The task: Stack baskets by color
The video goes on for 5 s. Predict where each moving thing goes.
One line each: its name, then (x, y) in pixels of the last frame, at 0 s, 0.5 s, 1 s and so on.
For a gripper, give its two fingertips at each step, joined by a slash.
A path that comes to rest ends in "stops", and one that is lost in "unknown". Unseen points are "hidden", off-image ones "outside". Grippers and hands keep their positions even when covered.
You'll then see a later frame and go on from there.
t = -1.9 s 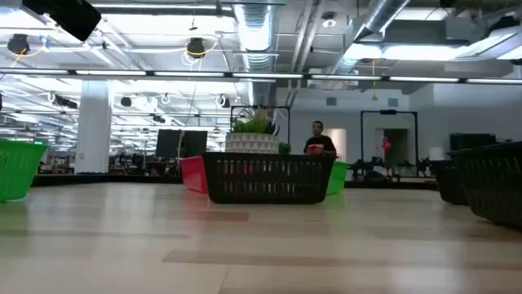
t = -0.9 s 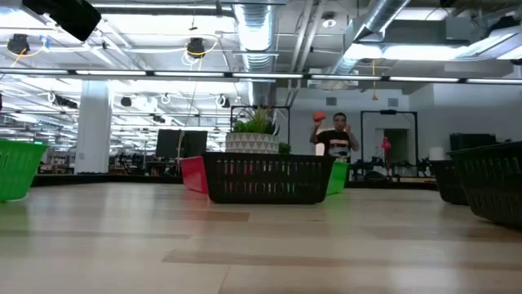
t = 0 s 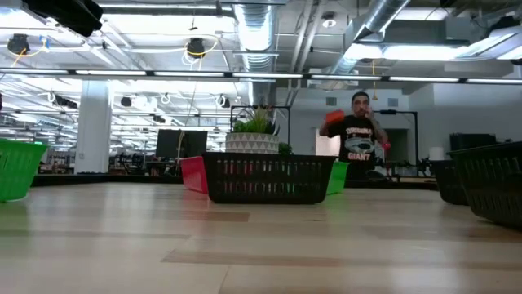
robot's left gripper: (101, 27)/(101, 27) (106, 31)/(106, 31) (108, 33)/(108, 33) (108, 31)/(108, 31) (110, 32)/(110, 32) (112, 34)/(112, 34) (128, 18)/(128, 16) outside outside outside outside
robot's right gripper: outside outside outside outside outside outside outside outside outside (393, 11)/(402, 27) (408, 51)/(419, 60)

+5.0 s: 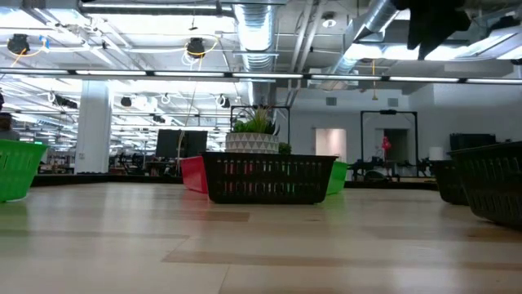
red plastic basket: hidden hidden hidden hidden hidden hidden hidden hidden hidden (229, 88) (223, 134)
robot's right gripper: (408, 51)/(419, 60) (439, 59)/(450, 68) (498, 65)/(505, 75) outside outside outside outside outside (351, 10)/(351, 10) (250, 86)/(250, 86) (241, 143)/(241, 143)

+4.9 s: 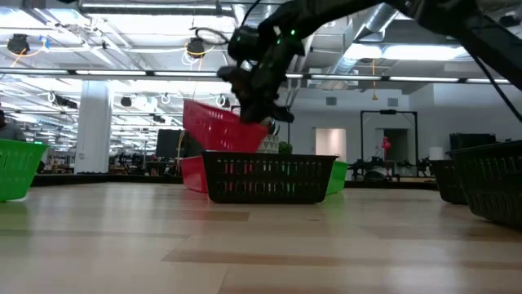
red plastic basket: (223, 129) (222, 155) (227, 170) stops
robot's left gripper: outside outside outside outside outside outside outside outside outside outside (159, 24)/(159, 24)
robot's right gripper: (240, 134)/(240, 135) (241, 152)/(246, 154) (247, 69)/(260, 84) outside outside outside outside outside outside outside outside

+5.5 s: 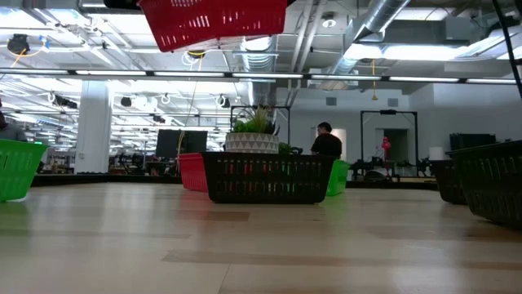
red plastic basket: (212, 16) (218, 14) (229, 15) (242, 17) (229, 53) (218, 96) (234, 91) (249, 65) (237, 113) (230, 148) (228, 164)
robot's left gripper: (169, 29)/(169, 29) (174, 28)/(174, 28) (181, 26)/(181, 26) (190, 22)/(191, 21) outside outside outside outside stops
robot's right gripper: outside/(278, 13) outside outside/(278, 16) (280, 14)/(280, 15) (255, 34)/(255, 34) (239, 103)/(239, 103) (246, 80)/(246, 80) (271, 75)/(272, 75) (257, 117)/(257, 117) (252, 134)/(255, 138) (261, 100)/(270, 111)

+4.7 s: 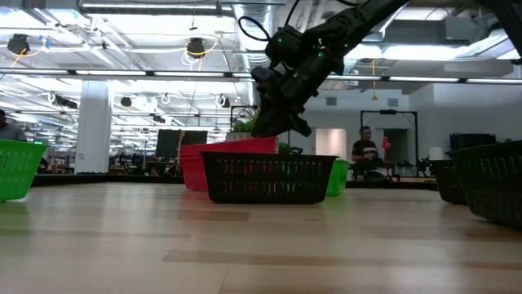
green plastic basket: (7, 170) (7, 170) (7, 170) (7, 170) (7, 170) (66, 123) (125, 76) (184, 29) (196, 21) (207, 18) (220, 25)
robot's left gripper: outside outside outside outside (5, 142)/outside (2, 161)/outside (64, 127)/(64, 127) (162, 26)/(162, 26) (179, 12)/(179, 12) (192, 9)/(192, 9) (198, 2)/(199, 1)
robot's right gripper: (252, 133)/(257, 139) (275, 62)/(284, 77) (207, 39)/(219, 61) (161, 38)/(174, 60) (179, 34)/(191, 56) (193, 40)/(204, 62) (234, 13)/(243, 30) outside/(267, 16) outside/(248, 4) outside/(250, 11) (247, 12)/(248, 13)

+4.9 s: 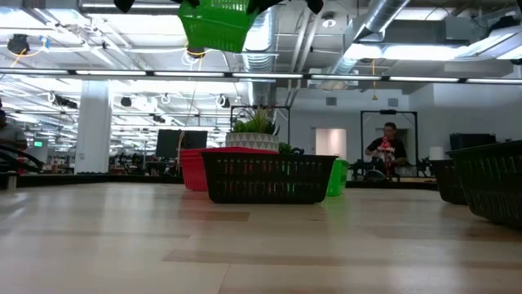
green plastic basket: (216, 22) (245, 43) (286, 78) (315, 117) (318, 138) (320, 159) (321, 174) stops
robot's left gripper: (197, 3)/(197, 3) outside outside outside outside outside outside outside outside outside outside
robot's right gripper: (246, 11)/(248, 12) (257, 39)/(257, 39) (303, 71)/(303, 71) (335, 118)/(335, 118) (334, 138)/(335, 138) (343, 141)/(348, 143) (337, 137)/(355, 146) (327, 67)/(344, 85) (314, 44)/(332, 73) (274, 13)/(293, 61) outside/(281, 50)

